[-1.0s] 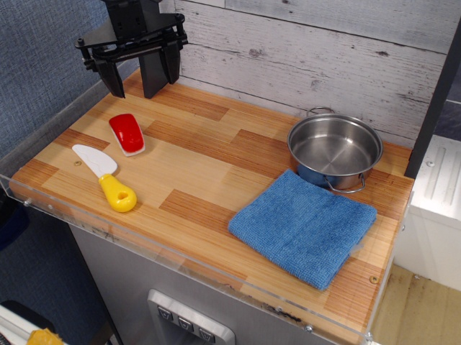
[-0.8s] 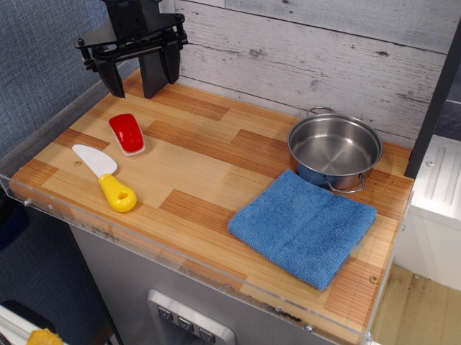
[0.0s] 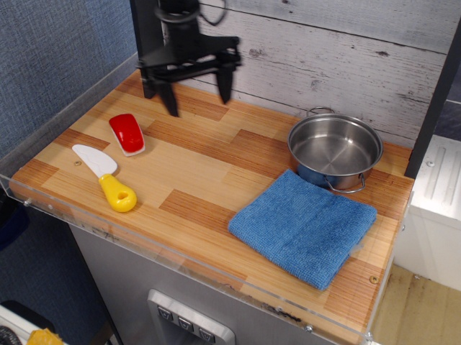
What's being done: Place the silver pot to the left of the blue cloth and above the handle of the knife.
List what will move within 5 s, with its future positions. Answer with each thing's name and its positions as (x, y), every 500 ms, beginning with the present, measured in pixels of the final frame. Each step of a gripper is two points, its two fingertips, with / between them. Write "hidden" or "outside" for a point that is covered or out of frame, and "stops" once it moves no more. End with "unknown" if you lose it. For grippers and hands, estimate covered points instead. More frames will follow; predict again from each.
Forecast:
silver pot: (334, 151) (334, 151) (334, 151) (335, 150) (335, 149) (327, 144) (285, 117) (239, 96) (184, 96) (178, 121) (173, 147)
black robot gripper: (175, 116)/(226, 102) (231, 134)/(284, 124) (268, 154)/(322, 149) (275, 156)/(313, 152) (282, 159)/(305, 155) (279, 156)/(290, 153) (235, 133)/(246, 129) (189, 114)/(201, 110) (135, 112)/(148, 109) (131, 137)/(143, 134) (128, 161)/(139, 158)

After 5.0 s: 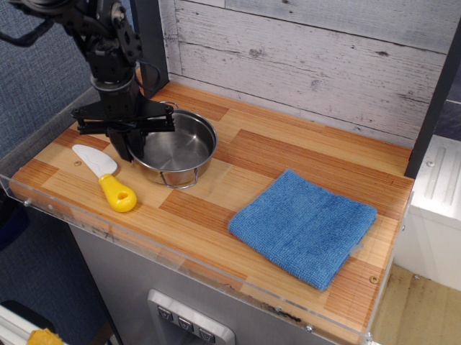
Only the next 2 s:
toy knife with yellow handle: (107, 178) (100, 180) (90, 182) (86, 184) (85, 184)
black robot gripper: (128, 161)/(139, 158) (119, 167)/(140, 163) (106, 172)/(142, 167) (102, 168)/(149, 161) (97, 140)/(149, 134)

